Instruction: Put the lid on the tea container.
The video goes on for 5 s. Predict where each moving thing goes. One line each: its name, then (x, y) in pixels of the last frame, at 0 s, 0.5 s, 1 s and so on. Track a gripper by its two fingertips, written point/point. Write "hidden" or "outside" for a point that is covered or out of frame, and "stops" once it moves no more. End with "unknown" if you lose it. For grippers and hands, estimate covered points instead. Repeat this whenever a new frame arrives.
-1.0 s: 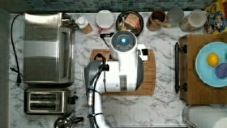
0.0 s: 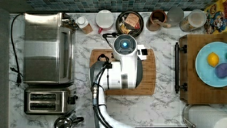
round wooden lid: (125, 56) (126, 53) (128, 49) (128, 43) (129, 36) (129, 29) (131, 23) stops
gripper: (129, 65)/(123, 61) (130, 65)/(124, 60) (132, 60)/(126, 55) (132, 48)/(126, 43) (135, 33)/(129, 28) (138, 24)/(131, 19) (139, 27)/(133, 22) (136, 28)/(131, 23) (137, 23)/(134, 20) (142, 15)/(140, 13) (142, 11)/(140, 9)

